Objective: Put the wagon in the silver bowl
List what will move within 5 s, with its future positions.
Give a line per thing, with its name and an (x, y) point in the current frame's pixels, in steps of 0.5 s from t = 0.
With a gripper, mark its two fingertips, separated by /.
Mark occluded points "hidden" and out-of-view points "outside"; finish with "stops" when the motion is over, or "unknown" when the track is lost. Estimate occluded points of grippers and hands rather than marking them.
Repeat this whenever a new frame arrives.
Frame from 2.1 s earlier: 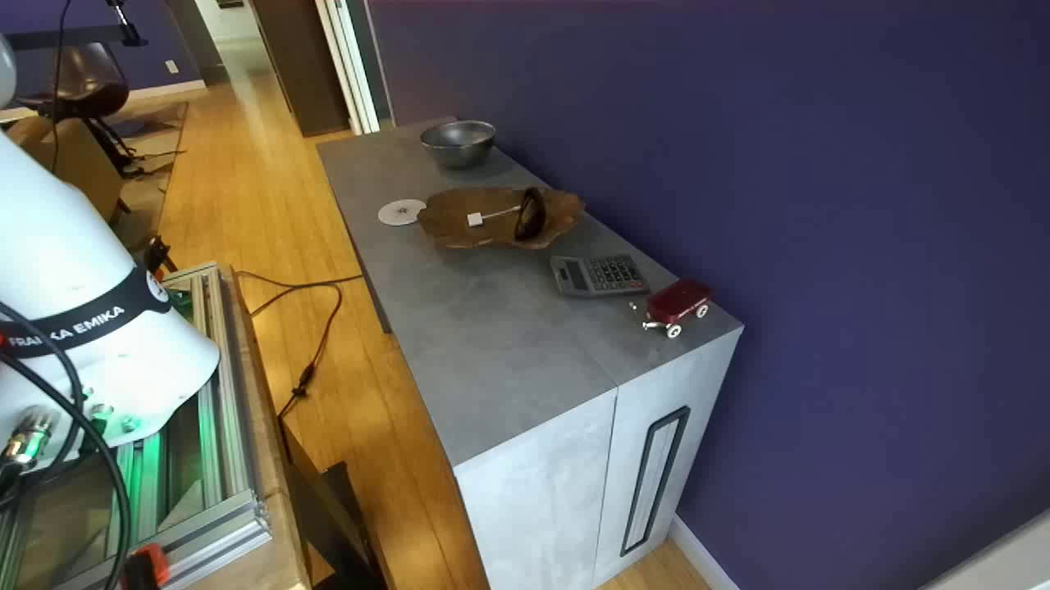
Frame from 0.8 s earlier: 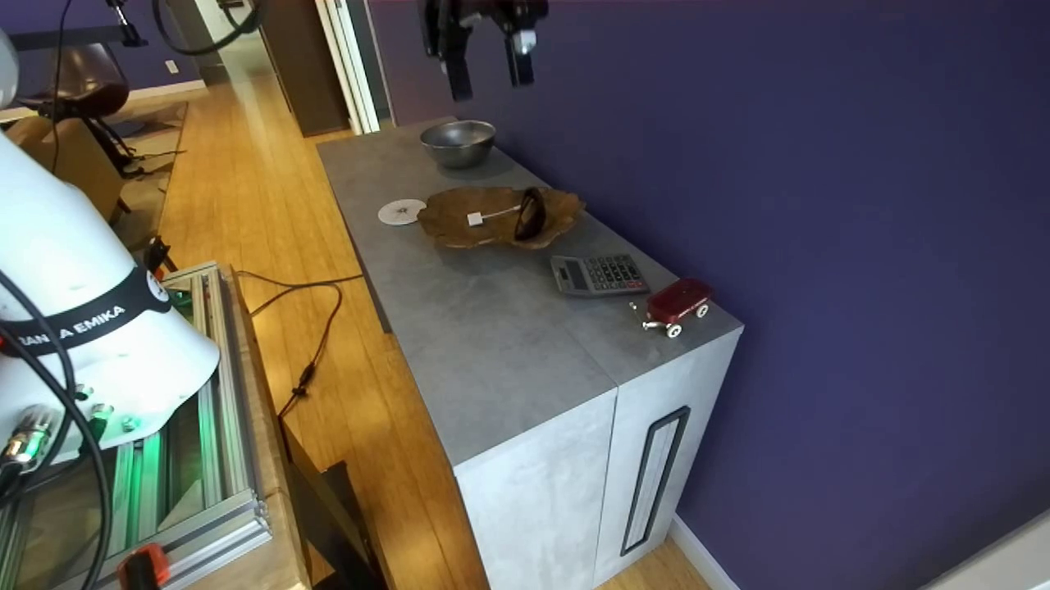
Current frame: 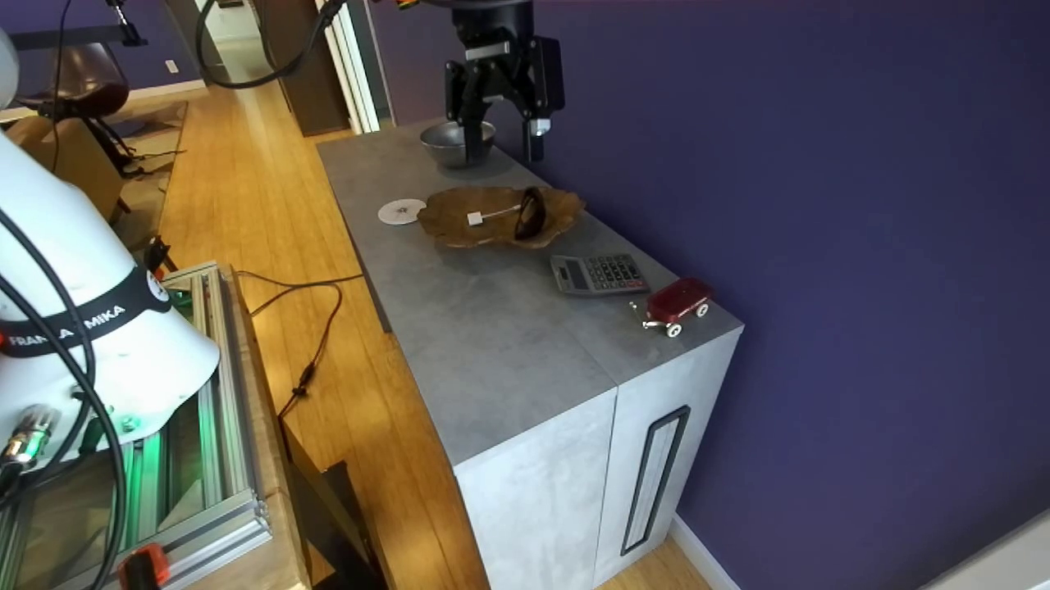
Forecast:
gripper: (536, 161)/(482, 163) (557, 225)/(512, 196) (585, 261)/(542, 219) (605, 257)/(571, 209) (646, 250)/(600, 215) (652, 238)/(604, 209) (669, 249)/(618, 229) (674, 278)/(623, 258) (667, 305)/(619, 281) (674, 303)/(650, 289) (667, 295)/(665, 293)

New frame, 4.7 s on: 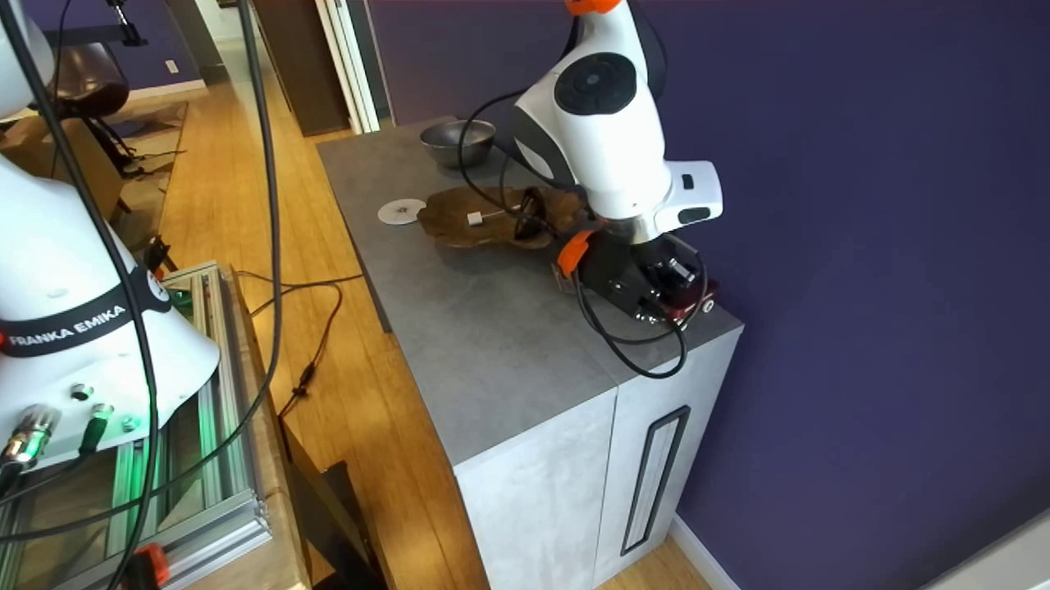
red toy wagon: (686, 302) (696, 291) (690, 273) (585, 215) (514, 193) (468, 152) (423, 95) (408, 75) (402, 75) (387, 76) (402, 88)
gripper: (668, 299)/(656, 291) (671, 295)/(668, 294) (680, 270)/(676, 269) (550, 185)/(547, 184) (470, 164)/(466, 163) (464, 152)/(460, 151) (399, 77)/(396, 77) (398, 75)/(395, 76) (394, 68)/(391, 69) (380, 84)/(378, 85) (403, 89)/(402, 90)

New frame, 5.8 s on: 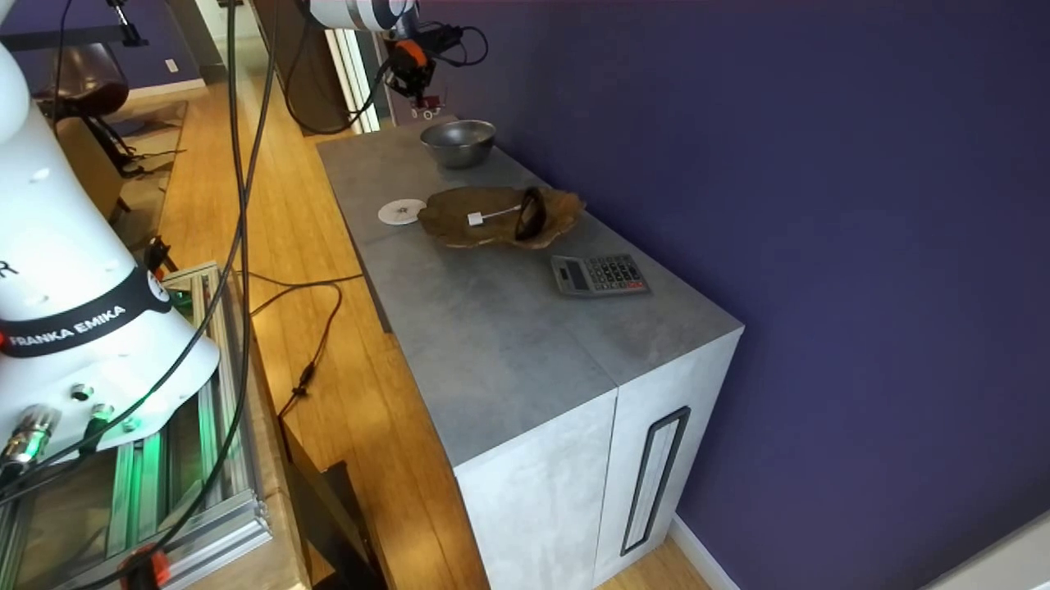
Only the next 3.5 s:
red toy wagon: (427, 107) (442, 115) (458, 123) (472, 131) (457, 126) (442, 122) (450, 135) (451, 142)
gripper: (421, 105)/(419, 106) (441, 116)/(439, 116) (463, 134)/(461, 134) (463, 127)/(462, 128) (438, 128)/(437, 129) (433, 121)/(432, 122) (445, 131)/(441, 135) (456, 101)/(435, 114)

